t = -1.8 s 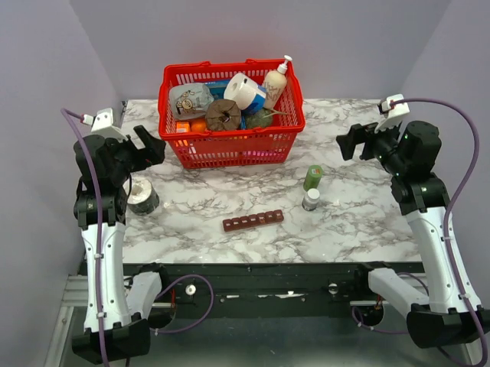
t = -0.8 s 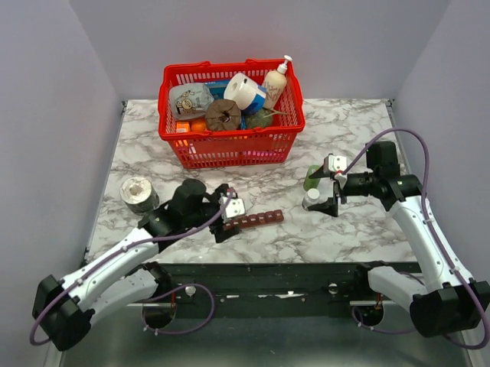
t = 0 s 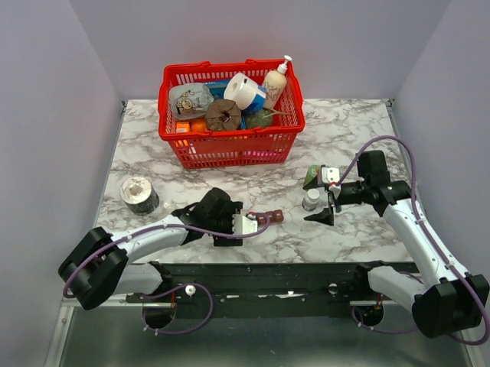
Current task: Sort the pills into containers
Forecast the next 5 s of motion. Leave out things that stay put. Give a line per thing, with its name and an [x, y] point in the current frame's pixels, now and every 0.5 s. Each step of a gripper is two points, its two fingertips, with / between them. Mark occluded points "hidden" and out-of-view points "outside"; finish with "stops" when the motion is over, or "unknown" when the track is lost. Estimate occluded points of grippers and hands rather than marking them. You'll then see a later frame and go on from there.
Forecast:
robot's left gripper: [235, 216]/[234, 239] [240, 209]/[241, 232] [232, 210]/[233, 234] [231, 214]/[232, 233] [232, 220]/[232, 226] [231, 213]/[231, 232] [231, 213]/[232, 228] [232, 218]/[233, 228] stops
robot's right gripper: [304, 217]/[303, 189] [298, 232]/[293, 204] [284, 233]/[276, 206] [266, 231]/[261, 206] [260, 229]/[260, 205] [259, 228]/[259, 205] [265, 219]/[265, 195] [273, 226]/[269, 199] [262, 227]/[258, 202] [259, 230]/[255, 208] [257, 224]/[256, 213]

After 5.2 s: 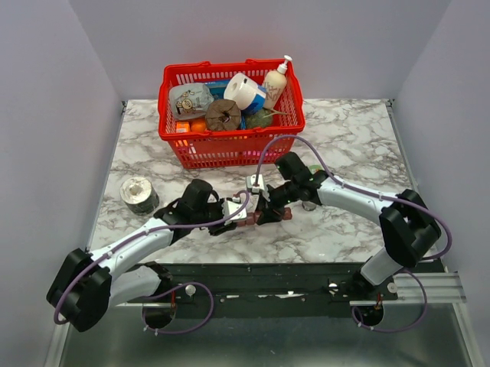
robot's left gripper: [235, 217]/[237, 228] [230, 217]/[232, 228] [232, 215]/[233, 226] [234, 215]/[235, 226] [238, 214]/[239, 225] [241, 213]/[242, 224] [238, 208]/[240, 226] [236, 188]/[246, 213] [235, 179]/[253, 198] [241, 177]/[259, 195] [249, 177]/[266, 195]
robot's right gripper: [257, 223]/[255, 212] [253, 222]/[252, 214] [253, 215]/[255, 203] [257, 200]/[259, 192] [259, 203]/[264, 185] [282, 193]/[288, 172] [304, 182]/[315, 163] [310, 177]/[326, 161] [309, 181]/[325, 166] [309, 178]/[323, 168] [310, 177]/[319, 169]

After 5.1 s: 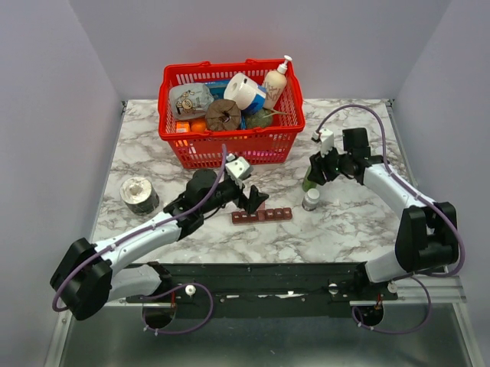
green pill bottle: [311, 179] [306, 179] [304, 181] [301, 182] [298, 183] [293, 184] [292, 184] [289, 186] [285, 191] [283, 193] [279, 199]
green bottle cap: [314, 171] [312, 170] [311, 171] hidden [305, 174] [300, 175] [299, 176] [297, 179] [292, 184] [291, 186] [287, 192]
robot's left gripper: [253, 176]/[269, 195] [288, 166]/[297, 189] [301, 174]/[309, 198] [297, 174]/[306, 196] [288, 177]/[298, 201] [291, 180]/[299, 200] [292, 184]/[297, 198] [289, 187]/[294, 200] [280, 192]/[284, 206] [281, 191]/[285, 204] [279, 202]/[280, 216]
robot's right gripper: [309, 177]/[318, 169] [308, 172]/[312, 159] [304, 183]/[307, 171] [302, 183]/[305, 171] [299, 183]/[301, 172] [296, 184]/[298, 174] [296, 183]/[298, 173] [296, 187]/[298, 177] [290, 188]/[293, 172] [286, 190]/[290, 178] [288, 205]/[283, 189]

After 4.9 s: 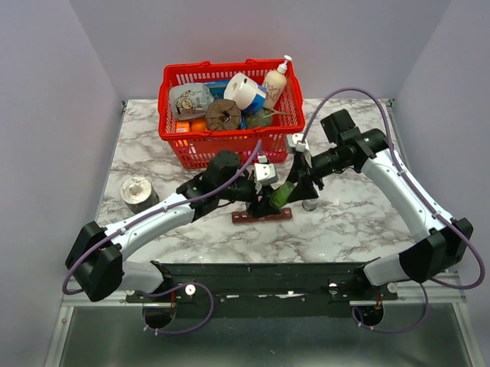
green pill bottle: [279, 196] [275, 206] [269, 196] [269, 196] [265, 208] [261, 206] [257, 203] [256, 204] [260, 208] [259, 206] [254, 203]
green bottle cap: [288, 189] [282, 201] [276, 189] hidden [273, 202] [269, 199] [264, 197] [263, 197] [267, 202] [266, 200] [262, 196]
robot's left gripper: [279, 197]/[281, 211] [272, 209]/[272, 222] [267, 197]/[272, 211] [264, 193]/[271, 207] [263, 208]/[265, 223] [259, 211]/[262, 225] [253, 199]/[259, 213] [253, 198]/[259, 212] [262, 211]/[263, 226] [256, 206]/[260, 221] [254, 200]/[259, 214]
robot's right gripper: [288, 200]/[285, 186] [284, 216]/[274, 189] [272, 192]/[282, 179] [268, 190]/[277, 182] [274, 212]/[270, 197] [273, 222]/[264, 193] [256, 201]/[267, 186] [257, 197]/[264, 190] [271, 215]/[263, 198] [262, 214]/[260, 189] [255, 198]/[261, 188]

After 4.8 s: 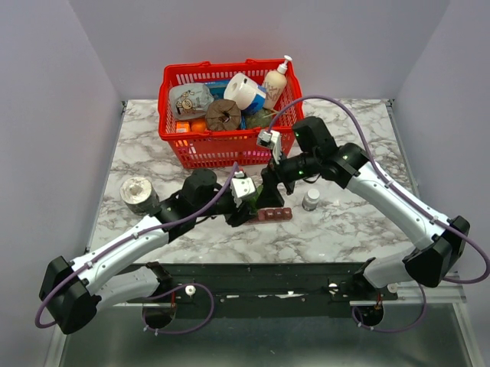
green bottle cap: [261, 193] [263, 200] [264, 206] [262, 204] [260, 201] [261, 201] [262, 204] [260, 201] [258, 199] [264, 204] [266, 205]
robot's left gripper: [254, 201]/[259, 215] [253, 200]/[258, 215] [258, 210]/[259, 225] [254, 214]/[256, 228] [253, 206]/[258, 220] [252, 205]/[257, 219] [255, 208]/[257, 223] [252, 208]/[256, 223] [253, 203]/[258, 217] [253, 208]/[256, 223] [255, 208]/[257, 224]
robot's right gripper: [255, 205]/[262, 186] [256, 199]/[259, 189] [267, 216]/[258, 199] [263, 216]/[260, 188] [252, 208]/[261, 191] [254, 201]/[258, 193] [262, 213]/[254, 199] [261, 214]/[257, 186] [252, 207]/[257, 192] [262, 214]/[259, 199] [269, 216]/[261, 200]

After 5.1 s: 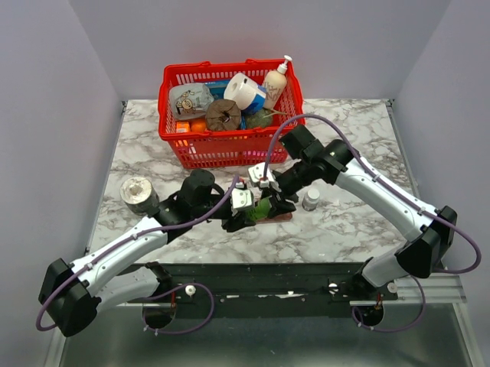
green pill bottle: [258, 210] [256, 207] [258, 214] [251, 208] [250, 208] [253, 213] [248, 219] [247, 215] [247, 215] [242, 216] hidden
green bottle cap: [266, 205] [263, 201] [263, 207] [258, 202] [258, 201] [259, 198] [270, 191] [307, 173] [321, 171] [325, 172] [329, 179]
robot's left gripper: [255, 209]/[257, 224] [258, 206]/[260, 221] [256, 215]/[258, 230] [253, 209]/[257, 224] [251, 207]/[256, 221] [253, 214]/[256, 229] [247, 216]/[249, 231] [239, 217]/[241, 231] [240, 210]/[242, 224] [240, 213]/[243, 226] [249, 210]/[252, 224]
robot's right gripper: [267, 216]/[261, 200] [261, 211]/[257, 195] [260, 216]/[250, 186] [254, 213]/[261, 192] [253, 205]/[257, 194] [260, 211]/[253, 194] [264, 204]/[259, 188] [308, 173]/[313, 164] [316, 175]/[322, 168] [320, 174]/[327, 169] [322, 178]/[330, 173]

